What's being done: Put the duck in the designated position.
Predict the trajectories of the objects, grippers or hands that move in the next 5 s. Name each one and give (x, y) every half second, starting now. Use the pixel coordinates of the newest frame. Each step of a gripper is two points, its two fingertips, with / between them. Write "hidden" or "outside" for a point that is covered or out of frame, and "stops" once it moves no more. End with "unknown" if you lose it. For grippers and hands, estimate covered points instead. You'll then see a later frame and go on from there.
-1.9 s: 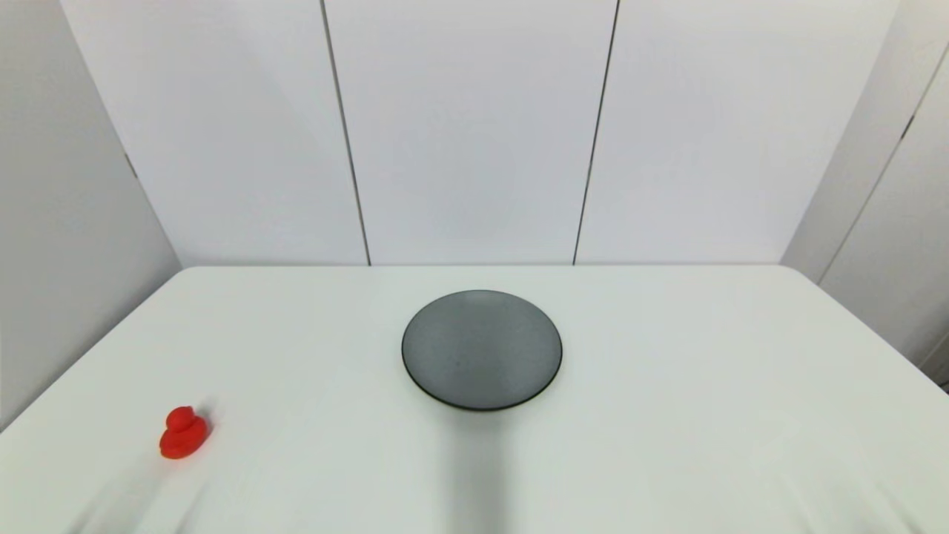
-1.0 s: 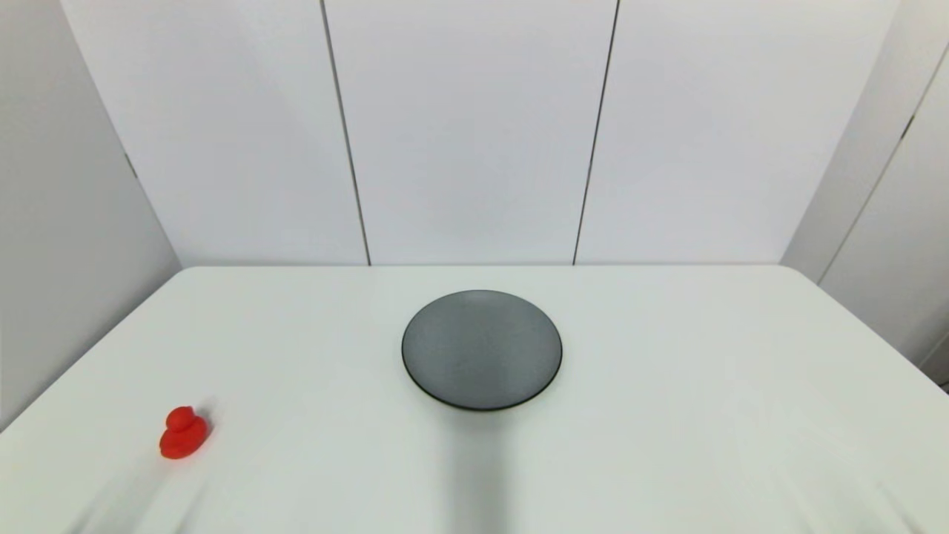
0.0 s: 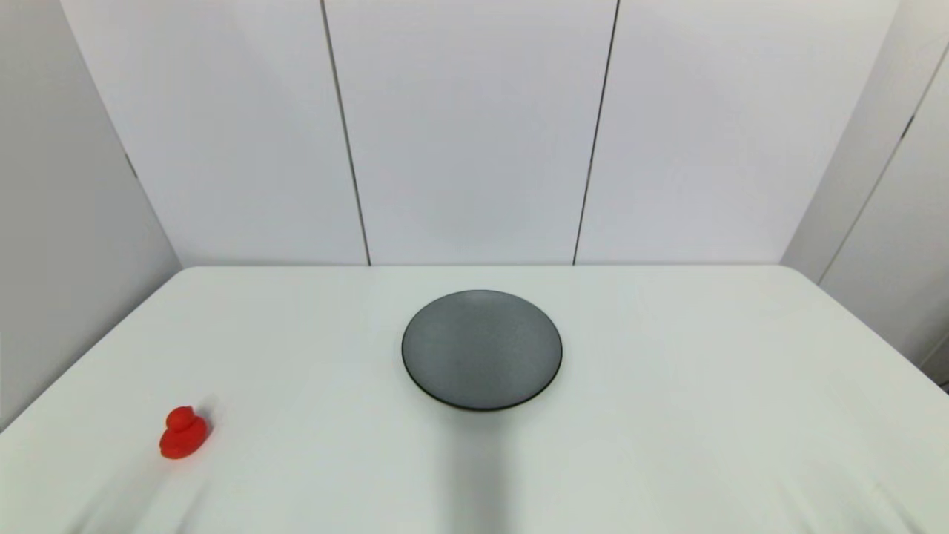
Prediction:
robot's left gripper: outside outside outside/(79, 482) (41, 424)/(145, 437) (105, 419)/(194, 431) (147, 404)/(227, 412) (152, 417)/(232, 418) (148, 423)/(230, 420) (147, 427)/(230, 422) stops

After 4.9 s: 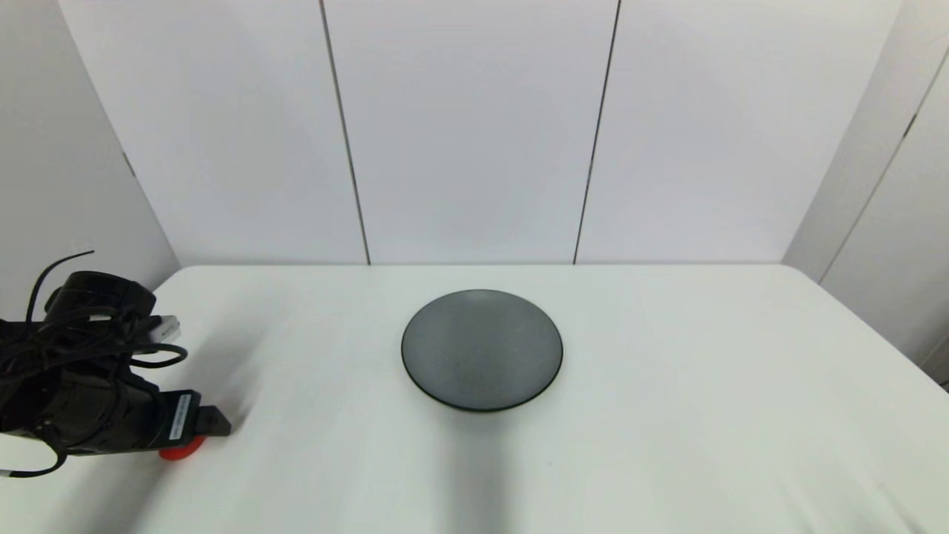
red rubber duck: (184, 433) (182, 433) (180, 433) (223, 404) (295, 356) (328, 339) (344, 331) (356, 331) (355, 335) stops
robot's left gripper: (146, 431)/(229, 427) (148, 431)/(228, 428) (170, 430)/(206, 429) (185, 415)/(217, 415) (273, 359)/(300, 361) (322, 336)/(345, 337) (337, 331)/(359, 331) (351, 328)/(372, 328) (350, 332)/(371, 331) (356, 334)/(375, 334) (344, 339)/(387, 337)

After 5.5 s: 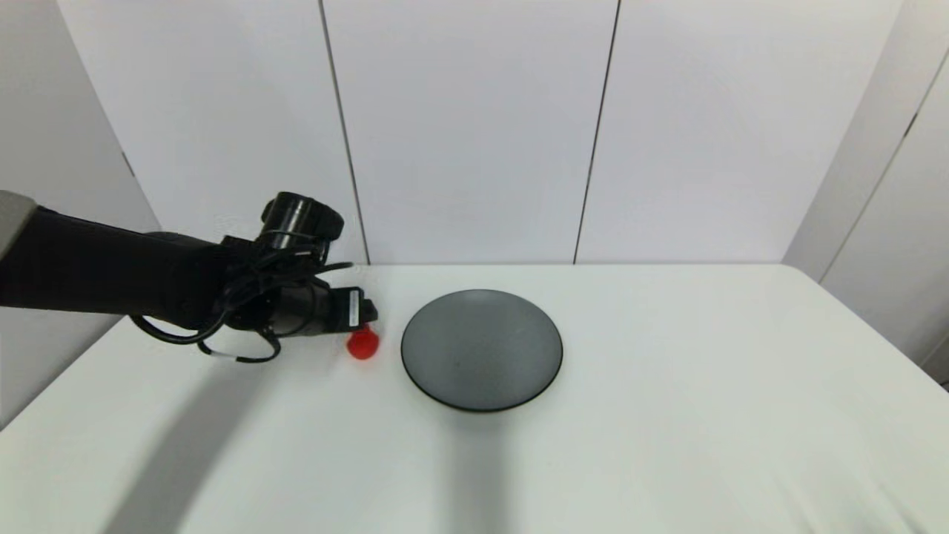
robot's left gripper: (319, 317)/(377, 315) (256, 264)/(332, 270) (83, 236)/(187, 272) outside/(54, 426) outside/(26, 516) outside outside outside outside stops

